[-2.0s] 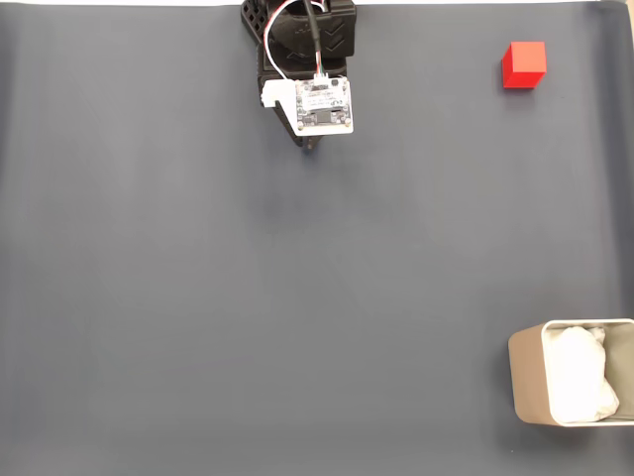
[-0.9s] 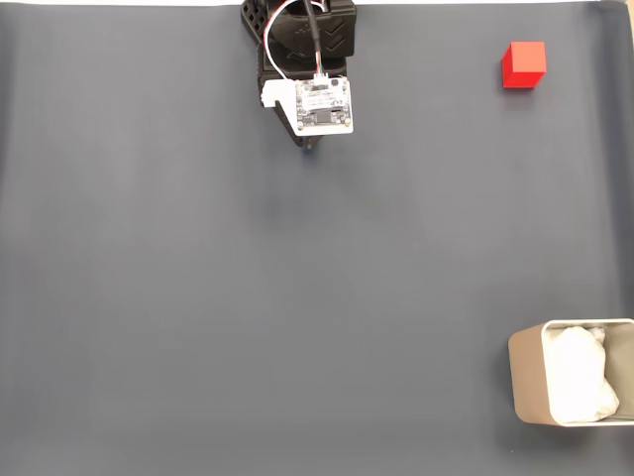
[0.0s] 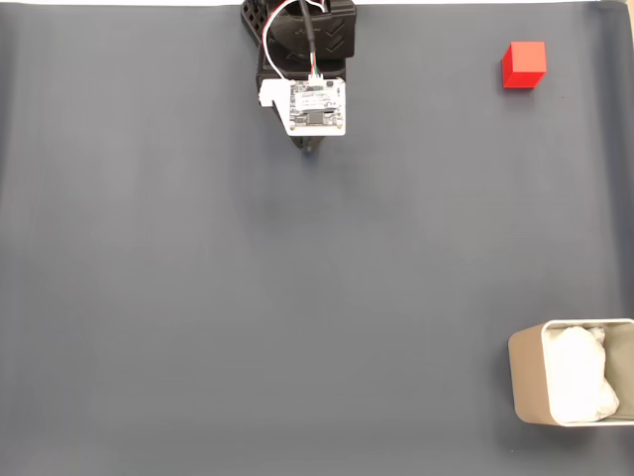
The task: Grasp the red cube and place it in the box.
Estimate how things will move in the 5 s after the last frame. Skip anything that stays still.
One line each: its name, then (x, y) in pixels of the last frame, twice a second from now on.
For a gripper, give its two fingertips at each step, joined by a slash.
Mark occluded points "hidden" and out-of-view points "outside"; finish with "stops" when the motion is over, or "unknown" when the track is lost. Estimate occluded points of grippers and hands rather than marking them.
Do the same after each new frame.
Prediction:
black robot gripper: (301, 147)/(309, 151) (307, 155)/(321, 154) (300, 149)/(317, 149) (331, 161)/(347, 159) (362, 173)/(377, 170) (413, 161)/(426, 155) (454, 129)/(466, 120) (486, 91)/(496, 81) (513, 50)/(521, 38) (520, 29)/(527, 16) (518, 22)/(525, 7)

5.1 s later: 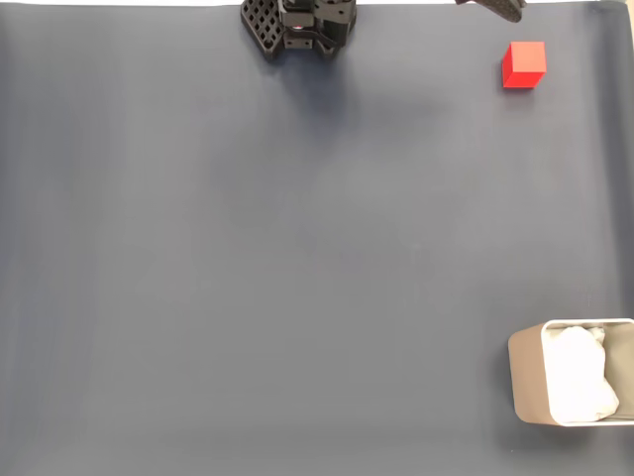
black robot gripper: (518, 21)/(525, 6) (524, 27)/(531, 0) (527, 39)/(533, 0) (530, 54)/(535, 0) (530, 65)/(534, 8) (531, 78)/(534, 20) (529, 87)/(533, 30) (528, 91)/(532, 34) (528, 92)/(532, 38) (527, 84)/(531, 41) (527, 82)/(530, 50)

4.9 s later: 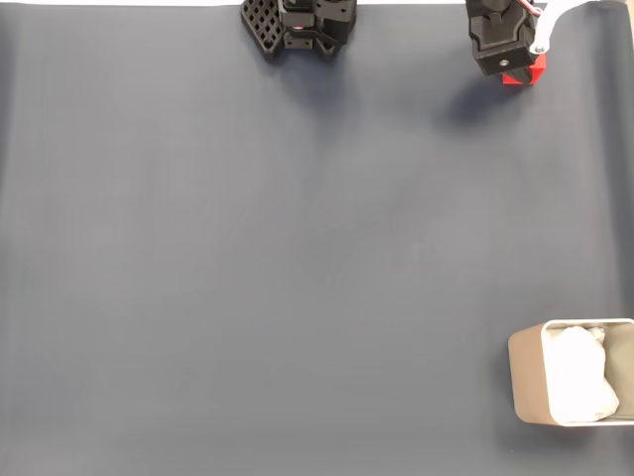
red cube: (524, 61) (524, 61) (524, 61) (529, 74) (547, 105) (569, 139) (589, 180) (602, 224) (603, 270) (606, 308) (608, 333)
black robot gripper: (527, 82)/(530, 50) (528, 82)/(530, 50) (528, 82)/(530, 51) (532, 94)/(536, 62) (547, 127)/(558, 91) (565, 164)/(582, 125) (583, 206)/(607, 167) (592, 250)/(622, 211) (588, 296)/(625, 257) (589, 334)/(629, 295) (594, 359)/(632, 320)

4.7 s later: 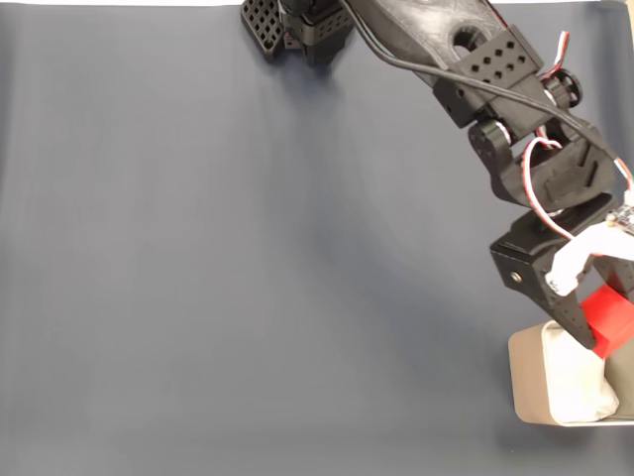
red cube: (607, 321) (609, 341) (611, 361) (602, 369) (585, 370) (574, 366) (577, 361) stops
black robot gripper: (591, 347)/(631, 308) (595, 367)/(632, 328) (599, 388)/(632, 347) (600, 395)/(632, 351) (598, 394)/(632, 343) (597, 394)/(632, 337) (597, 394)/(632, 336) (597, 394)/(632, 338) (536, 415)/(563, 382) (459, 440)/(474, 437) (319, 327)/(334, 324)

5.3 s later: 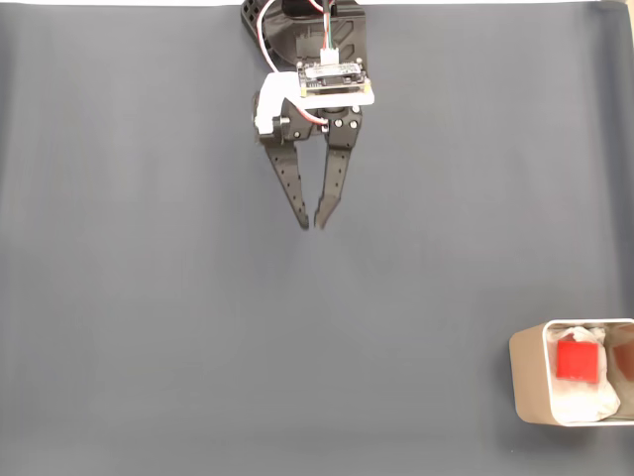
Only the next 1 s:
black robot gripper: (306, 229)/(319, 228) (298, 178)/(310, 179) (297, 154)/(307, 157)

